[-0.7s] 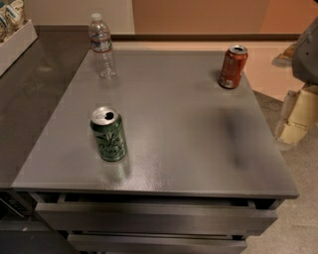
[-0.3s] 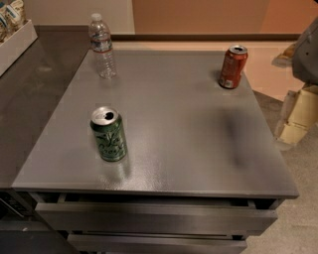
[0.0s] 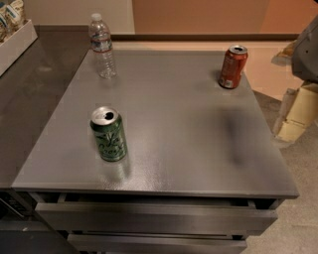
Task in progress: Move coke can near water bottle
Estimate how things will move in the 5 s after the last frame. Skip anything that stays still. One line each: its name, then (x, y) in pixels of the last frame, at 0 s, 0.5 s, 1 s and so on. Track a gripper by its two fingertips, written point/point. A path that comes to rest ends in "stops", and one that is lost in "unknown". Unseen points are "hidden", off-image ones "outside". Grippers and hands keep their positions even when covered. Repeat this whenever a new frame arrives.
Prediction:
robot gripper: (279, 143)/(275, 61) (267, 129)/(274, 56) (256, 115)/(273, 53) (247, 100)/(271, 50) (238, 86)/(269, 47) (234, 82)/(265, 47) (230, 77)/(261, 48) (225, 74)/(255, 49) (222, 72)/(246, 51) (221, 69)/(238, 54) (224, 65)/(235, 55)

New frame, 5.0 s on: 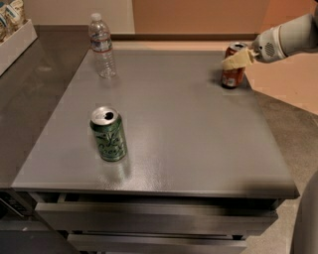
red coke can: (235, 65) (227, 59) (216, 53) (201, 49) (187, 47) (174, 46) (164, 48) (155, 50) (148, 52) (143, 55) (142, 58)
robot gripper: (224, 65)/(235, 55) (218, 59)/(228, 49) (206, 54)/(217, 43) (192, 50)/(202, 39) (177, 48)/(188, 37) (164, 48)/(175, 37) (154, 49)/(164, 38) (146, 51)/(156, 40) (139, 53)/(148, 42) (133, 56)/(143, 45) (132, 58)/(142, 46)

